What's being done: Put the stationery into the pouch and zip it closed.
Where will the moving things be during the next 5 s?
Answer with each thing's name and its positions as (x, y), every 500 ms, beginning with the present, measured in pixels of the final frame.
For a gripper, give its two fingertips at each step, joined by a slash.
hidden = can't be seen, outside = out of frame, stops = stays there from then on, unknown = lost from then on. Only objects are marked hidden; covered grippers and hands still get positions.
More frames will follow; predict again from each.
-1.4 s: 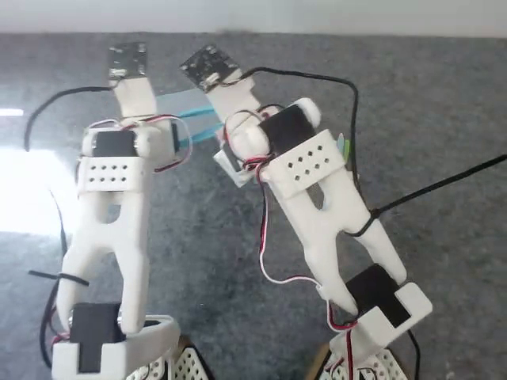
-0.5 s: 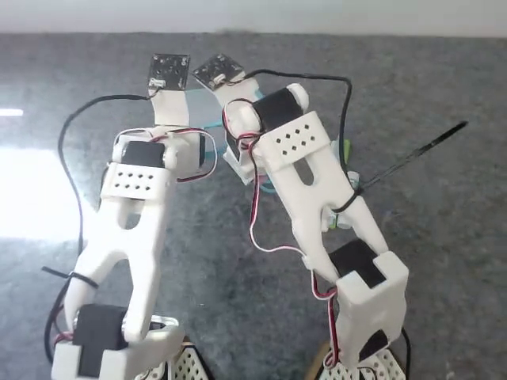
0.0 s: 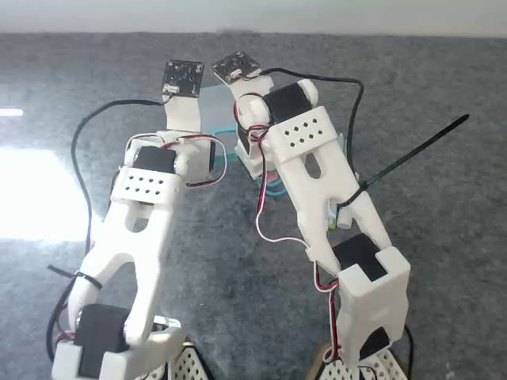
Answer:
left gripper: (193, 154)/(197, 154) (198, 156)/(203, 157) (203, 159)/(208, 160) (207, 161)/(212, 162) (209, 161)/(214, 162) (197, 156)/(201, 157) (187, 153)/(192, 153) stops
right gripper: (269, 160)/(276, 156) (271, 158)/(277, 154) (273, 156)/(279, 152) (274, 155)/(281, 152) (276, 152)/(291, 145) (288, 186)/(309, 174) (300, 236)/(323, 222) (303, 255)/(325, 243) (305, 258)/(322, 249) (308, 249)/(321, 242) (305, 197)/(319, 190)

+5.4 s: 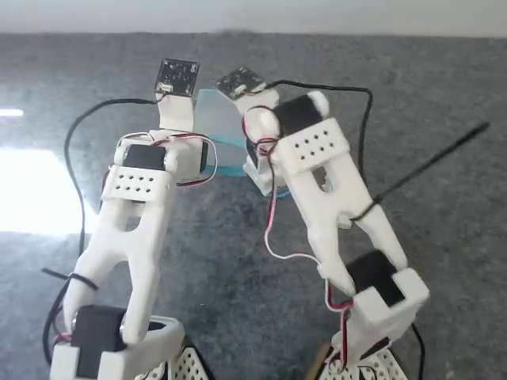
translucent blue zipper pouch: (238, 132) (238, 132) (238, 132) (238, 131) (241, 129) (240, 131) (240, 132) (239, 133) (220, 120) (226, 145) (229, 153)
white eraser: hidden hidden hidden hidden hidden hidden hidden hidden hidden (269, 195) (273, 206)
left gripper: (187, 153)/(192, 153) (186, 153)/(191, 153) (190, 154)/(195, 154) (195, 157)/(200, 157) (197, 159)/(202, 159) (199, 161)/(204, 161) (201, 162)/(205, 162) (203, 165)/(208, 165) (191, 169)/(196, 170) (194, 189)/(199, 190) (195, 200)/(200, 201)
right gripper: (265, 170)/(278, 163) (250, 188)/(261, 178) (253, 179)/(265, 170) (262, 171)/(275, 164) (264, 165)/(276, 158) (261, 181)/(273, 173) (262, 177)/(274, 171) (265, 174)/(278, 168) (264, 174)/(276, 168) (263, 191)/(276, 185) (266, 205)/(279, 199)

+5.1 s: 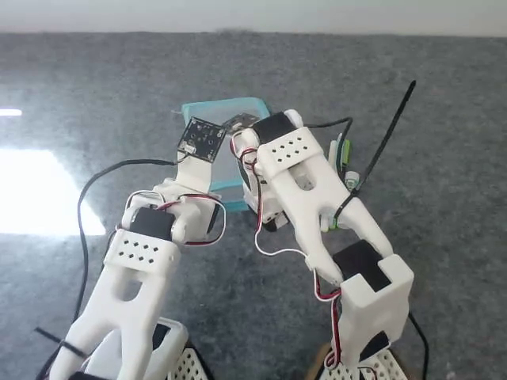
translucent blue zipper pouch: (229, 154) (229, 154) (228, 155) (225, 152) (217, 143) (211, 142) (210, 144) (221, 146) (226, 148) stops
white eraser: (274, 208) (273, 206) (273, 205) (269, 198) (251, 178) (231, 167) (212, 152) hidden hidden hidden hidden
left gripper: (196, 202)/(200, 203) (196, 203)/(200, 203) (195, 205)/(199, 205) (194, 205)/(198, 206) (192, 201)/(196, 202) (189, 198)/(194, 199) (183, 191)/(188, 192) (175, 171)/(179, 171) (168, 161)/(173, 161) (170, 167)/(175, 167) (173, 171)/(177, 171)
right gripper: (267, 207)/(280, 201) (266, 206)/(279, 199) (264, 202)/(276, 196) (259, 193)/(272, 186) (245, 176)/(261, 172) (231, 167)/(253, 168) (248, 157)/(273, 152) (278, 149)/(311, 136) (314, 175)/(345, 163) (334, 193)/(361, 188) (342, 194)/(361, 194)

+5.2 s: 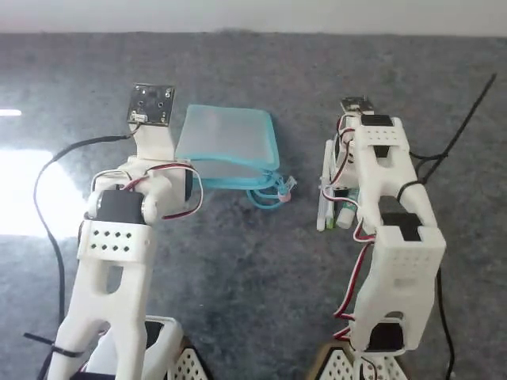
translucent blue zipper pouch: (227, 147) (227, 148) (227, 150) (227, 144) (233, 131) (235, 130) (236, 130) (232, 128) (228, 126) (228, 128) (223, 129)
white eraser: hidden hidden (212, 128) (208, 148) hidden hidden hidden hidden hidden hidden hidden
green and white glue stick: (351, 201) (346, 182) (285, 92) (262, 100) (242, 113) (232, 113) (237, 114) (234, 121) (219, 122) hidden hidden
left gripper: (173, 171)/(177, 171) (174, 173)/(179, 173) (174, 174)/(179, 174) (175, 146)/(180, 146) (184, 134)/(189, 134) (186, 132)/(191, 132) (186, 131)/(191, 131) (181, 128)/(186, 128) (177, 129)/(181, 129) (176, 136)/(181, 136) (171, 139)/(175, 139)
right gripper: (345, 195)/(360, 196) (339, 173)/(354, 173) (270, 84)/(297, 79) (247, 93)/(274, 84) (227, 106)/(252, 95) (217, 107)/(240, 95) (218, 107)/(241, 92) (228, 113)/(254, 93) (278, 132)/(311, 115) (332, 166)/(363, 159) (331, 174)/(353, 170)

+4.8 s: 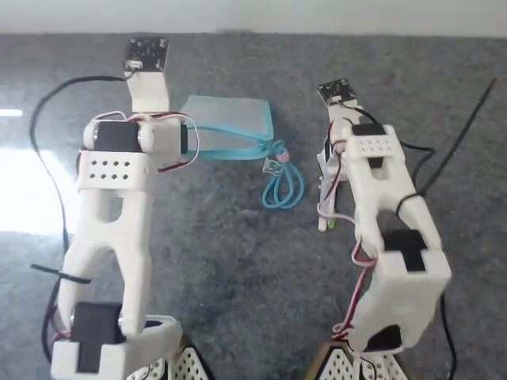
white pen: (325, 185) (326, 184) (326, 184) (326, 184) (326, 184) (325, 185) (321, 186) (317, 161) (288, 108) (248, 90) (247, 92)
light blue pen: (334, 177) (339, 177) (347, 162) (348, 157) (352, 162) hidden hidden (356, 164) hidden (356, 164) (356, 164)
green and black marker: (337, 184) (347, 181) (347, 180) (351, 168) (343, 166) (338, 164) hidden hidden (336, 163) stops
right gripper: (330, 175)/(355, 169) (334, 173)/(351, 170) (341, 163)/(353, 161) (345, 146)/(356, 144) (338, 160)/(354, 158) (320, 174)/(341, 169) (313, 178)/(328, 174) (311, 151)/(321, 149) (282, 103)/(295, 100) (238, 85)/(254, 81) (237, 89)/(254, 85)

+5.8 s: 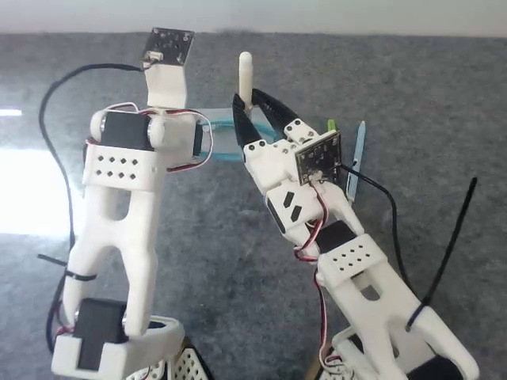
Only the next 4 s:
white pen: (246, 97) (270, 140) (257, 142) hidden hidden hidden hidden hidden hidden
light blue pen: (356, 164) (356, 164) (356, 164) (356, 164) (356, 164) (356, 164) (357, 164) (358, 160) (353, 121)
left gripper: (184, 138)/(189, 138) (180, 136)/(184, 136) (172, 134)/(177, 134) (174, 134)/(178, 134) stops
right gripper: (236, 95)/(253, 90) (247, 111)/(270, 98) (234, 116)/(264, 94) (240, 114)/(280, 86) (305, 135)/(342, 120) (345, 151)/(376, 146) (350, 159)/(369, 157) (354, 153)/(364, 152) (348, 111)/(359, 111)

